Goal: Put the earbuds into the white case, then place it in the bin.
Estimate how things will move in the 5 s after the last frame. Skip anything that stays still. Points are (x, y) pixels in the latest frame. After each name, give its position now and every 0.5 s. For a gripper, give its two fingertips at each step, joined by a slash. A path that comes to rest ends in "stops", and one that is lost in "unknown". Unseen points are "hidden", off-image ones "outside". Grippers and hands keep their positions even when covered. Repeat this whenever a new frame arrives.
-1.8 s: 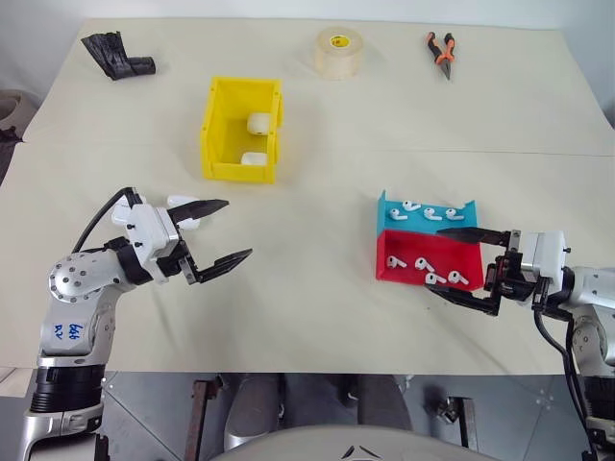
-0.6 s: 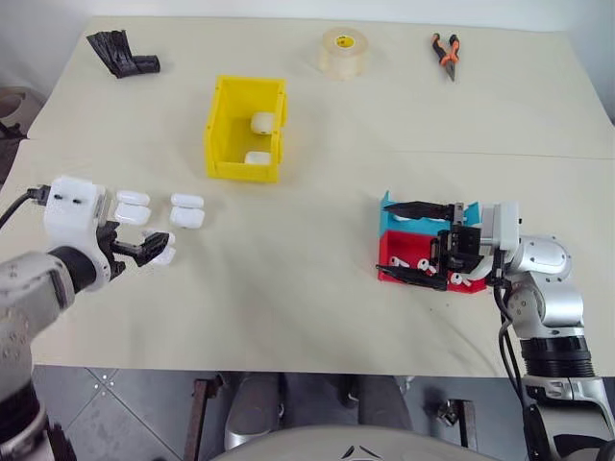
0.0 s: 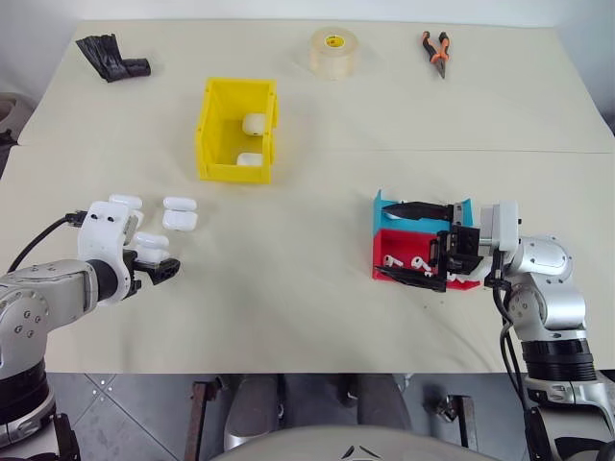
white earbud case: (152, 249) (152, 250) (209, 224) (330, 239) (356, 249) (365, 253) (367, 253) (369, 254) (369, 254) (367, 252) (361, 244)
white earbud: (455, 278) (451, 277) (452, 277) (452, 277) (455, 278) (460, 278) (467, 277) (473, 276) (474, 276) (473, 277) (462, 254)
red and blue tray: (426, 242) (422, 241) (424, 241) (424, 241) (427, 243) (431, 243) (435, 245) stops
left gripper: (140, 252)/(180, 263) (136, 252)/(173, 262) (191, 221)/(231, 243) (319, 225)/(346, 265) (345, 231)/(368, 278) (353, 234)/(379, 283) (355, 235)/(381, 284) (357, 235)/(383, 284) (357, 235)/(383, 284) (355, 233)/(382, 282) (350, 226)/(375, 275)
right gripper: (381, 208)/(374, 267) (381, 208)/(374, 266) (396, 212)/(384, 268) (506, 249)/(476, 295) (488, 254)/(467, 301) (472, 257)/(450, 301) (471, 263)/(457, 295) (472, 268)/(463, 290) (473, 271)/(465, 286) (470, 270)/(465, 283) (456, 247)/(452, 260)

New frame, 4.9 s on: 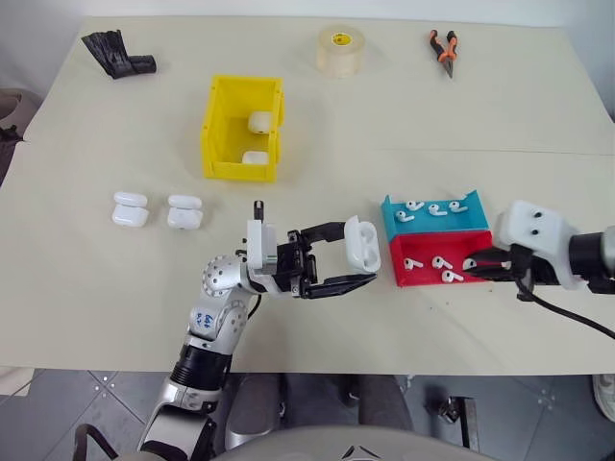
white earbud case: (362, 246) (355, 234) (352, 230) (352, 231) (351, 230) (338, 229) (333, 229) stops
white earbud: (473, 264) (418, 215) (387, 200) (373, 208) (358, 219) (344, 218) (337, 217) stops
white earbud: (457, 207) hidden hidden hidden (455, 206) (455, 206) (451, 205) (446, 203) (441, 201) stops
left gripper: (351, 228)/(377, 277) (345, 220)/(368, 266) (342, 218)/(364, 263) (342, 220)/(363, 263) (342, 220)/(362, 263) (328, 219)/(351, 260) (322, 219)/(347, 258) stops
right gripper: (467, 257)/(463, 270) (414, 207)/(407, 222) (384, 191)/(376, 208) (370, 198)/(363, 216) (360, 198)/(353, 224) (417, 196)/(402, 243) (437, 191)/(424, 242) (434, 183)/(428, 229) (431, 175)/(432, 215) (435, 189)/(438, 211) (435, 193)/(438, 208)

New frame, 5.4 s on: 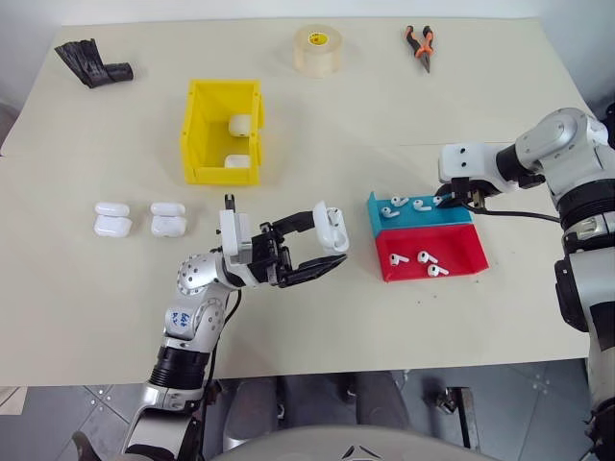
white earbud case: (331, 229) (335, 224) (343, 219) (344, 213) (344, 214) (337, 216) (319, 227) (331, 228) (300, 202) (245, 167) (229, 142)
white earbud: (333, 216) (339, 211) (347, 207) (350, 202) (350, 202) (349, 204) hidden hidden hidden hidden hidden
white earbud: (440, 201) (426, 187) (391, 176) (367, 196) (352, 216) (351, 222) hidden hidden hidden hidden hidden
left gripper: (320, 218)/(347, 256) (325, 212)/(351, 252) (332, 208)/(357, 250) (333, 204)/(357, 243) (333, 206)/(357, 244) (329, 207)/(350, 244) (313, 212)/(326, 247) (325, 212)/(337, 247) (289, 192)/(311, 220) (233, 160)/(267, 179) (224, 123)/(261, 143)
right gripper: (435, 194)/(437, 206) (421, 181)/(421, 194) (386, 168)/(383, 183) (362, 188)/(359, 204) (350, 205)/(347, 225) (359, 204)/(357, 231) (360, 219)/(359, 224) (340, 223)/(340, 227) (379, 210)/(370, 229) (414, 179)/(390, 222) (420, 173)/(394, 216)

